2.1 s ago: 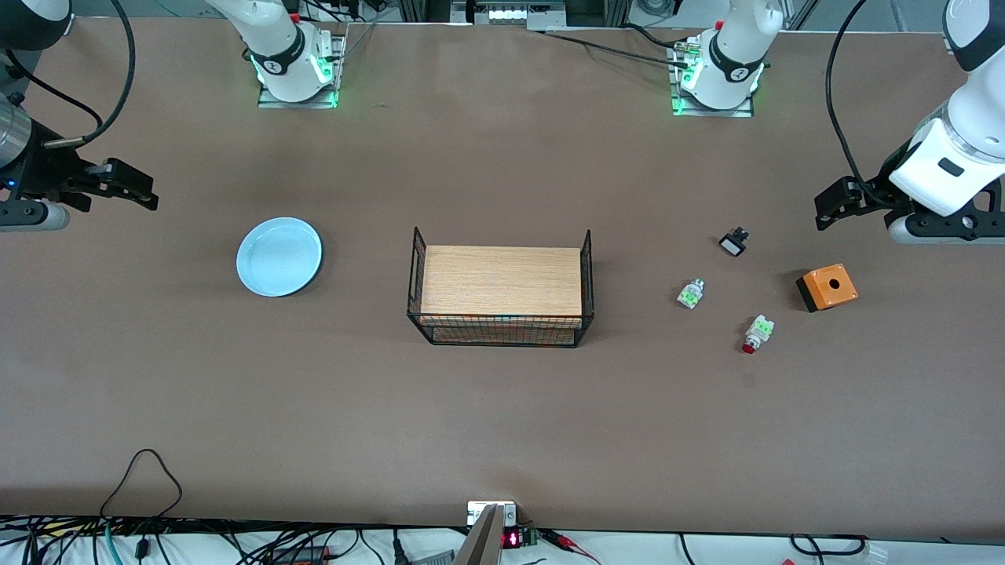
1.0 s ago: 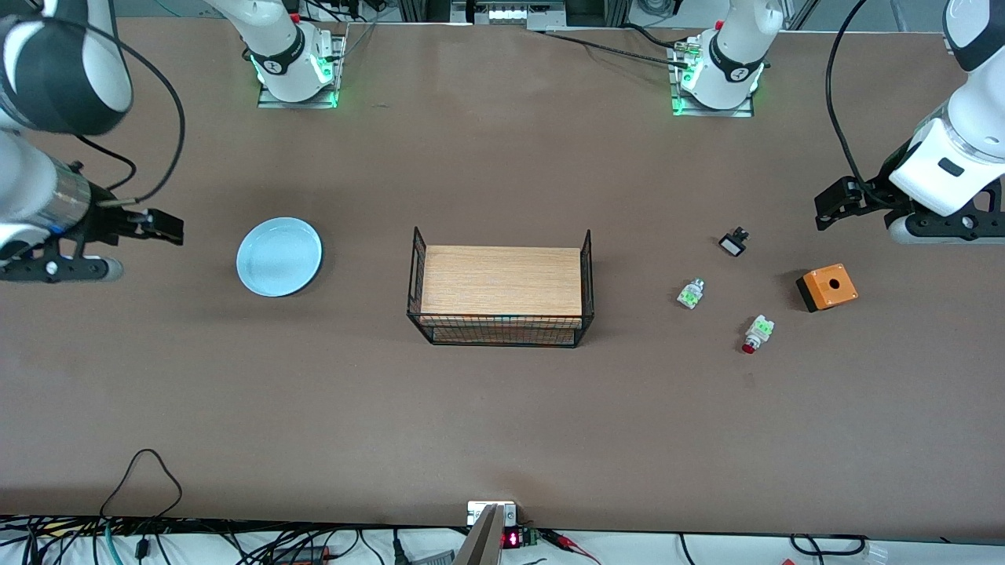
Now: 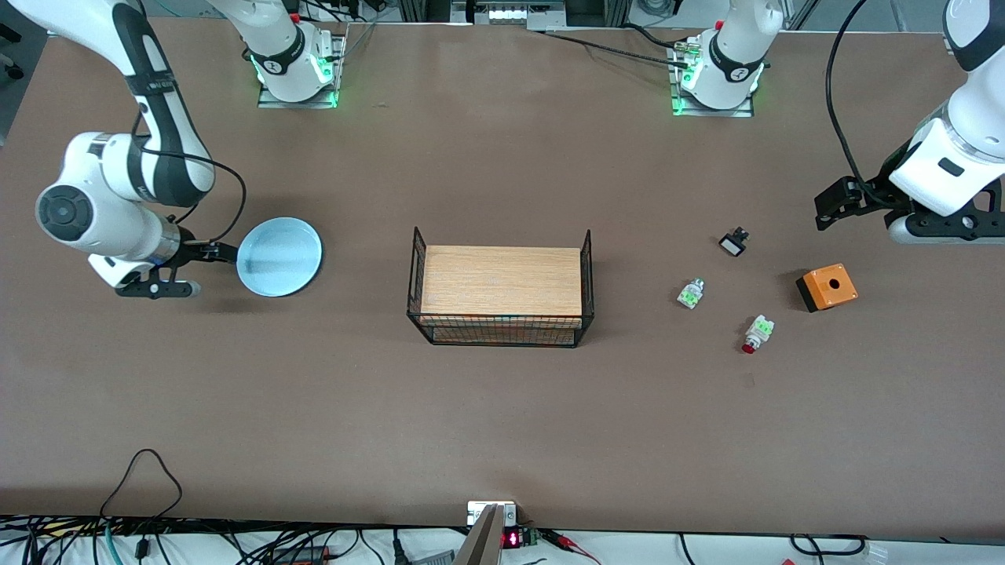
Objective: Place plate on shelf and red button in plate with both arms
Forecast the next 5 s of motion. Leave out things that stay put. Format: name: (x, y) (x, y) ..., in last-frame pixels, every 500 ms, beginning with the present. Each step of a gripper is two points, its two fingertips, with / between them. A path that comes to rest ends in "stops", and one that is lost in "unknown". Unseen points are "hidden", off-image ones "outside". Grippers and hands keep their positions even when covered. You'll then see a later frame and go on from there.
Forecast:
light blue plate: (279, 256) (279, 256) (279, 257) (276, 256) (273, 244) (287, 234) (339, 226) (409, 222) (465, 241) (483, 250) (489, 258)
robot's right gripper: (187, 258)/(231, 259) (210, 261)/(250, 262) (227, 263)/(243, 263) (235, 258)/(238, 257) (224, 238)/(225, 239) (226, 222)/(228, 222) (286, 193)/(288, 194) (370, 179)/(371, 181) (435, 200)/(436, 201) (451, 208)/(452, 209) (462, 212)/(463, 213)

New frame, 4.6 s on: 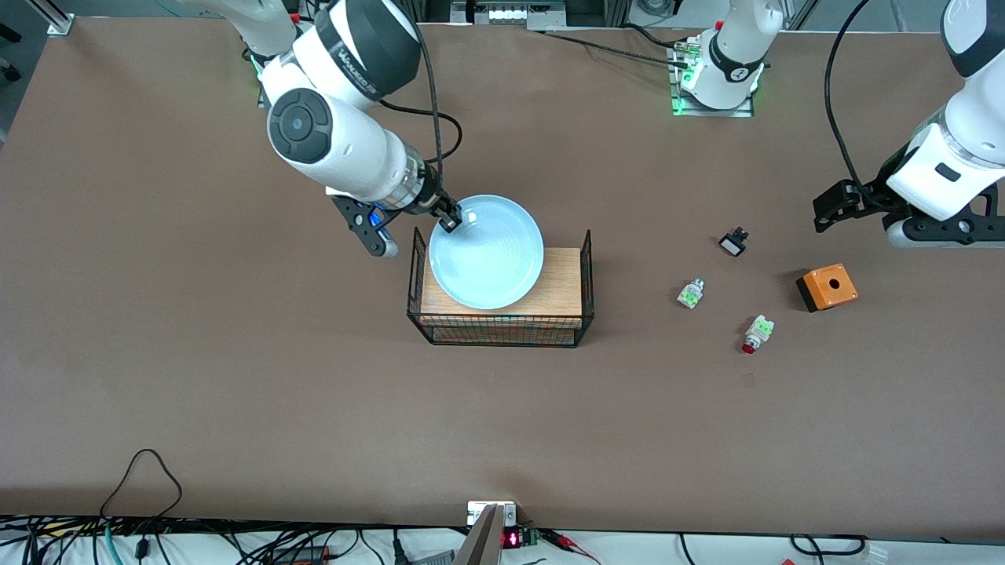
light blue plate: (485, 251) (490, 260) (494, 268) stops
robot's left gripper: (819, 226)/(882, 226) (819, 226)/(882, 226) (823, 226)/(887, 226) (823, 227)/(886, 227) (822, 227)/(886, 227) (821, 230)/(883, 229) (783, 269)/(837, 271) (773, 306)/(820, 327) (757, 318)/(795, 346) (744, 318)/(774, 342) (753, 328)/(769, 340)
robot's right gripper: (453, 209)/(454, 210) (464, 215)/(465, 216) (464, 230)/(464, 231) (461, 232)/(463, 233) (436, 239)/(452, 259) (355, 214)/(398, 242) (198, 236)/(254, 252) (84, 244)/(146, 246) (84, 205)/(146, 209) (83, 214)/(144, 216) (83, 206)/(144, 207)

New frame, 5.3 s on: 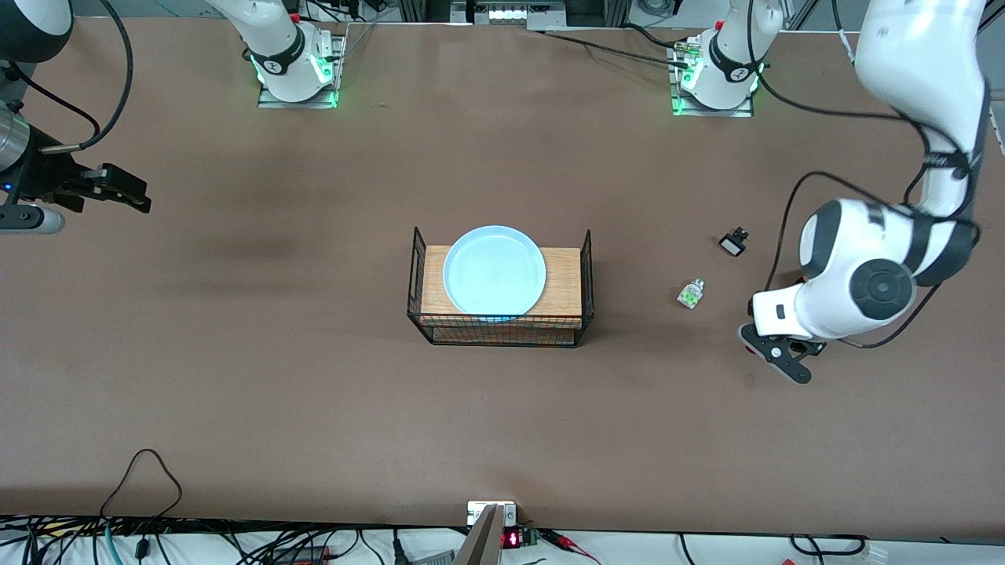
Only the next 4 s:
robot's left gripper: (756, 323)/(773, 337) (675, 272)/(694, 286) (541, 250)/(562, 260) (498, 263)/(518, 269) (489, 262)/(520, 271) (539, 263)/(590, 275) (691, 259)/(752, 268) (795, 211)/(858, 213) (816, 206)/(877, 212)

